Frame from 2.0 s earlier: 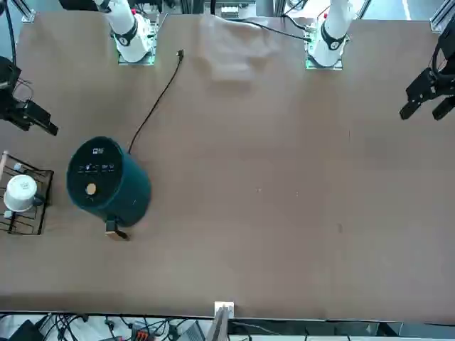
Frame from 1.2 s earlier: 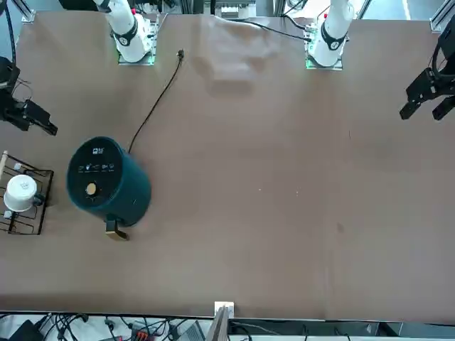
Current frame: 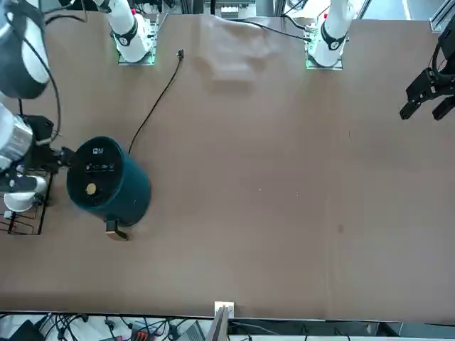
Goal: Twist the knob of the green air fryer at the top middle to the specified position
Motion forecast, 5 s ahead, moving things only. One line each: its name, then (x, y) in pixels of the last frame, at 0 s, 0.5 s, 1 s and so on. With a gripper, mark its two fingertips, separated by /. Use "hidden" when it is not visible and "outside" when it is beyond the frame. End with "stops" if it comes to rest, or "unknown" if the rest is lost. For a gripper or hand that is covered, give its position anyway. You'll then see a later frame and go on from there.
left gripper: (85, 161)/(82, 166) (97, 170)/(94, 175) (98, 175)/(93, 180) (98, 182)/(91, 185) (97, 187)/(89, 189) stops

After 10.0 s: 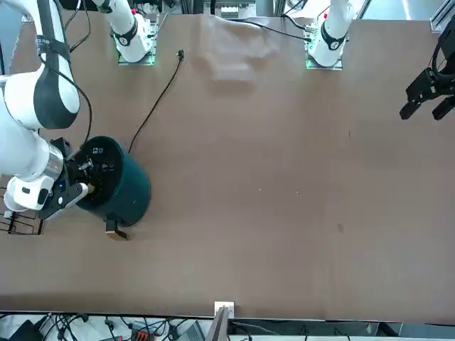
left gripper: (93, 185)/(86, 190) (92, 184)/(86, 190) (91, 183)/(86, 191) (90, 183)/(85, 191) (89, 183)/(85, 191) (90, 180)/(85, 192) (91, 176)/(82, 194) (91, 170)/(79, 195) (90, 162)/(73, 190) (85, 155)/(73, 170) (76, 148)/(71, 151)

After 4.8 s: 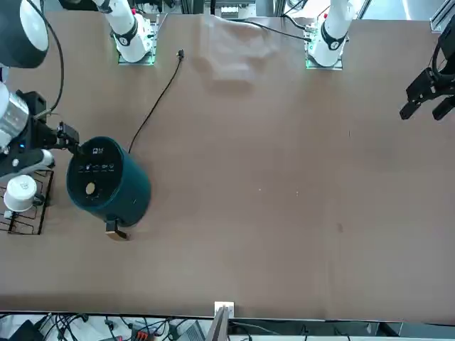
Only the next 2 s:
left gripper: (81, 152)/(75, 155) (70, 144)/(67, 148) (63, 130)/(60, 135) (57, 118)/(54, 123) (53, 114)/(51, 119)

